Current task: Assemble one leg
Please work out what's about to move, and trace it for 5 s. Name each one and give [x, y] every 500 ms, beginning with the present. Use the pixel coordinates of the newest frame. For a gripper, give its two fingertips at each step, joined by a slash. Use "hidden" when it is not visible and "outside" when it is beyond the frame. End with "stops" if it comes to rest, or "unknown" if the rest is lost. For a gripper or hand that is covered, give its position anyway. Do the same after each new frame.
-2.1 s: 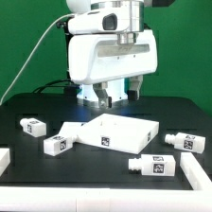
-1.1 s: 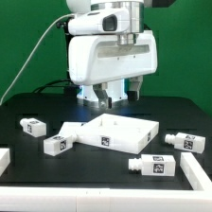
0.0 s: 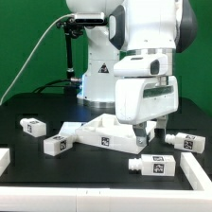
white table leg with tags: [154, 165] [154, 165] [154, 165] [136, 162] [112, 159] [106, 158] [50, 162] [40, 166] [39, 167] stops
gripper: [144, 145]/[158, 138] [152, 166]/[165, 158] [150, 172]/[161, 164] [143, 168]/[148, 165] [106, 162]/[112, 158] [105, 162]/[112, 158] [49, 166]/[56, 162] [37, 170]/[45, 165] [31, 164]/[50, 155] [48, 121]/[70, 118] [49, 124]/[72, 122]

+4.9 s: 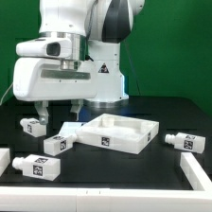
white square tabletop: [117, 133] [117, 133] [117, 133] [117, 133] [117, 133] [117, 133] [117, 133] [115, 133] [113, 132] [114, 133] [121, 137]
white table leg with tags: [60, 144] [60, 144] [60, 144] [60, 144] [60, 144] [60, 144] [60, 144] [60, 144] [60, 144] [58, 145] [56, 146]
gripper: [47, 124]/[69, 121] [63, 113]/[91, 112] [65, 114]/[94, 114] [82, 115]/[110, 115] [77, 114]/[105, 115] [68, 115]/[93, 117] [69, 124]/[93, 127] [71, 124]/[91, 126] [80, 125]/[83, 125] [81, 125]/[83, 125] [90, 126]/[92, 126]

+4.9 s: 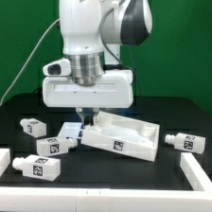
white square tabletop: [121, 136] [123, 139] [134, 154] [139, 162] [140, 164] [140, 164] [141, 164] [142, 164] stops
white table leg with tags: [186, 142] [186, 142] [190, 143] stops
gripper: [89, 124]/[91, 125] [87, 130]/[89, 130] [91, 140]/[93, 140] [100, 146]/[102, 146] [104, 149]/[104, 149] [105, 152]/[105, 152] [97, 150]/[97, 150] [98, 154]/[98, 154] [98, 154]/[98, 154] [114, 149]/[114, 149] [114, 149]/[114, 149]

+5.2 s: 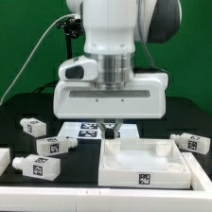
white square tabletop: [144, 164] [144, 164] [144, 164] [145, 165] [146, 166] [147, 169] stops
gripper: [110, 141]/[110, 141] [110, 135]/[110, 135] [110, 136]/[110, 136] [102, 154]/[102, 154] [102, 159]/[103, 159] [110, 172]/[110, 172] [110, 148]/[110, 148] [93, 141]/[93, 141] stops

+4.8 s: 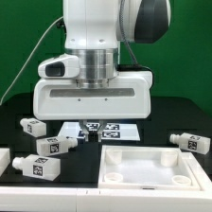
gripper: [92, 141]/[92, 141] [92, 141]/[92, 141] [92, 142]/[92, 142] [77, 142]/[107, 141] [74, 141]/[109, 140] [50, 122]/[84, 122] [50, 124]/[84, 124] [39, 125]/[71, 125] [45, 124]/[72, 127] [50, 123]/[67, 130] [38, 124]/[48, 131]

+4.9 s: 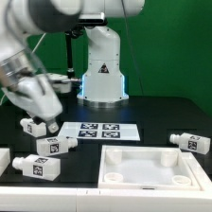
white table leg with tags: [56, 146] [56, 146] [56, 146] [56, 146] [56, 146] [82, 130] [91, 120] [131, 115] [158, 116] [177, 123] [182, 125]
gripper: [39, 124]/[51, 130] [36, 124]/[46, 132] [34, 132]/[44, 140] [43, 138]/[54, 148] [46, 141]/[52, 147] [73, 125]/[79, 129] [83, 114]/[90, 117] [132, 103]/[145, 106] [158, 109]/[173, 111] [161, 114]/[178, 113] [185, 121]/[203, 120]

